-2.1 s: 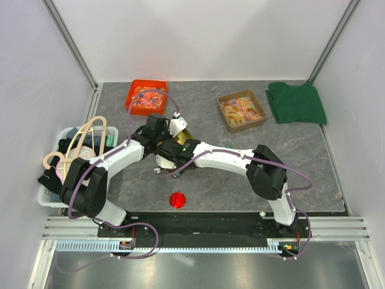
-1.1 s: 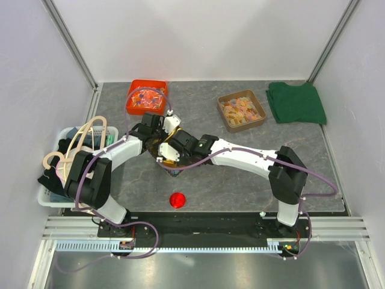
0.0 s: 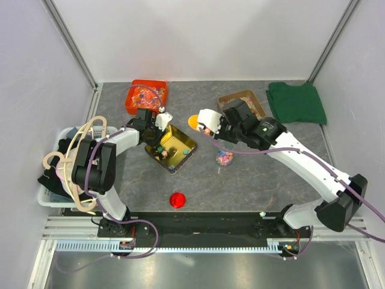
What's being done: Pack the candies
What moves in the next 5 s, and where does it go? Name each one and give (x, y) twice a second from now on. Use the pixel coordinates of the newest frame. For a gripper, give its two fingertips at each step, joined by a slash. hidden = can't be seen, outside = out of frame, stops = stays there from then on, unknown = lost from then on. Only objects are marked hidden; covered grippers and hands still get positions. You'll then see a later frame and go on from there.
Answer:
yellow scoop: (214, 126) hidden (268, 138) (266, 137) (264, 135) (262, 134) (262, 128) (269, 119) (282, 135) (282, 147) (280, 148)
robot's left gripper: (154, 138)/(160, 143) (145, 131)/(159, 141) (143, 131)/(158, 141) (143, 131)/(158, 141) (143, 131)/(158, 141) (143, 130)/(158, 140) (143, 130)/(158, 140) (136, 127)/(152, 135) (127, 124)/(144, 130) (133, 129)/(148, 138) (165, 152)/(171, 171)
robot's right gripper: (224, 133)/(225, 128) (257, 145)/(258, 140) (267, 142)/(267, 137) (262, 141)/(262, 136) (262, 139)/(261, 134) (261, 138)/(259, 133) (259, 135)/(258, 131) (270, 118)/(272, 113) (294, 144)/(297, 141) (283, 154)/(286, 152) (280, 152)/(285, 149)

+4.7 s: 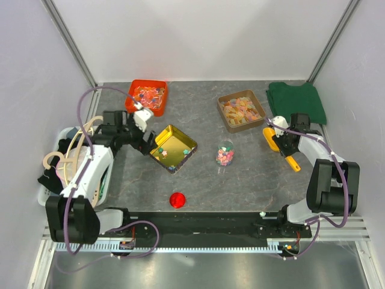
red round lid: (177, 200) (177, 200) (177, 200) (177, 200) (179, 199) (184, 196) (195, 162) (203, 143) (205, 135) (206, 135) (209, 136)
robot's left gripper: (144, 133)/(157, 146) (169, 164)/(172, 184) (173, 180)/(171, 201) (176, 180)/(175, 197) (179, 189)/(179, 192) (185, 190)/(185, 190) (198, 157)/(198, 157) (203, 136)/(203, 136) (204, 128)/(204, 128) (204, 129)/(204, 129) (200, 124)/(206, 136)
robot's right gripper: (282, 153)/(285, 151) (280, 152)/(285, 148) (281, 132)/(288, 128) (275, 137)/(281, 133) (274, 137)/(281, 134) (273, 138)/(279, 135) (248, 140)/(253, 134) (223, 134)/(226, 131) (211, 140)/(214, 137) (210, 135)/(211, 134) (212, 138)/(212, 138)

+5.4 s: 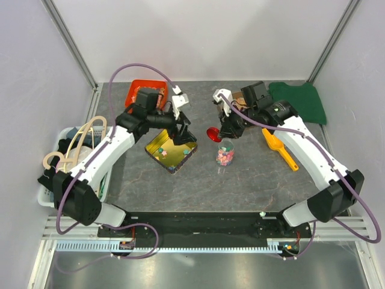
red round lid: (214, 134) (217, 127) (220, 119) (221, 113) (208, 112) (198, 111) (192, 109) stops
robot's left gripper: (191, 124)/(196, 139) (193, 122)/(194, 128) (198, 107)/(198, 113) (198, 108)/(197, 110) (195, 105)/(194, 106) (193, 108)/(191, 108) (192, 110)/(191, 109) (192, 113)/(191, 113) stops
robot's right gripper: (219, 135)/(219, 134) (230, 126)/(230, 125) (233, 114)/(233, 113) (222, 117)/(222, 116) (208, 114)/(208, 114) (200, 116)/(199, 116) (193, 117)/(193, 116) (190, 114)/(190, 113) (191, 114)/(191, 114) (192, 115)/(191, 114) (193, 117)/(193, 117)

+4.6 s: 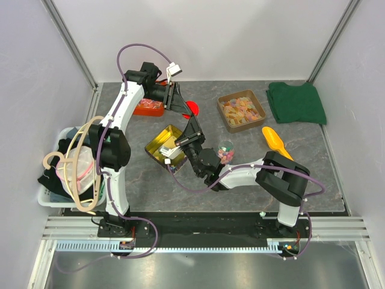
robot's left gripper: (192, 113)/(191, 113) (191, 113)/(191, 113) (191, 112)/(190, 112) (189, 109)/(189, 109) (189, 106)/(189, 106) (198, 106)/(198, 106) (203, 103)/(203, 103) (206, 105)/(206, 105) stops
robot's right gripper: (192, 115)/(192, 115) (194, 117)/(193, 117) (194, 118)/(193, 116) (196, 120)/(191, 113) (194, 125)/(193, 104) (213, 121)/(219, 97) (203, 119)/(213, 97) (203, 110)/(216, 90) (200, 111)/(213, 91) (200, 115)/(212, 95) (200, 113)/(210, 96)

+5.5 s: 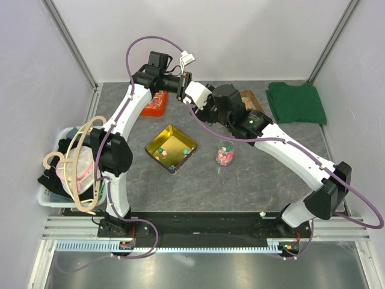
red round lid: hidden hidden hidden hidden (230, 131) (229, 138) (227, 143) stops
robot's left gripper: (206, 105)/(206, 105) (201, 101)/(202, 102) (185, 120)/(191, 122) (196, 136)/(203, 147) (200, 144)/(207, 157) (208, 148)/(215, 164) (214, 148)/(221, 164) (218, 153)/(224, 170) (220, 157)/(227, 173) stops
robot's right gripper: (201, 111)/(210, 97) (203, 114)/(211, 100) (225, 111)/(234, 98) (230, 126)/(238, 114) (229, 138)/(235, 126) (228, 144)/(233, 133) (226, 149)/(231, 137) stops

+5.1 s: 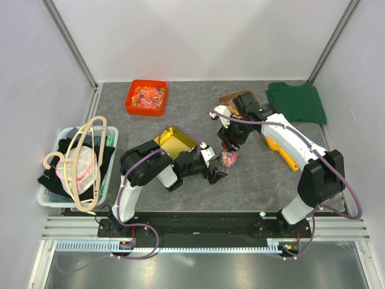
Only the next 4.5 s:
red round lid: (229, 144) (230, 146) (232, 147) (235, 147) (236, 150) (236, 154) (234, 157) (231, 160) (229, 157) (229, 154)
clear candy jar: (229, 155) (230, 157) (232, 158) (233, 158) (234, 161) (235, 164) (232, 167) (229, 170) (227, 167) (227, 164)
robot's left gripper: (220, 158)/(227, 173) (219, 156)/(227, 171) (222, 158)/(229, 174) (229, 156)/(235, 172) (234, 159)/(241, 174) (237, 162)/(241, 175) (231, 165)/(235, 179) (230, 166)/(234, 181) (230, 164)/(234, 177) (230, 162)/(233, 175)
robot's right gripper: (227, 150)/(233, 139) (229, 153)/(234, 142) (231, 152)/(236, 141) (235, 152)/(241, 142) (234, 157)/(239, 147) (235, 161)/(240, 152) (234, 164)/(239, 155) (230, 167)/(234, 156) (227, 162)/(232, 151) (226, 158)/(231, 147)

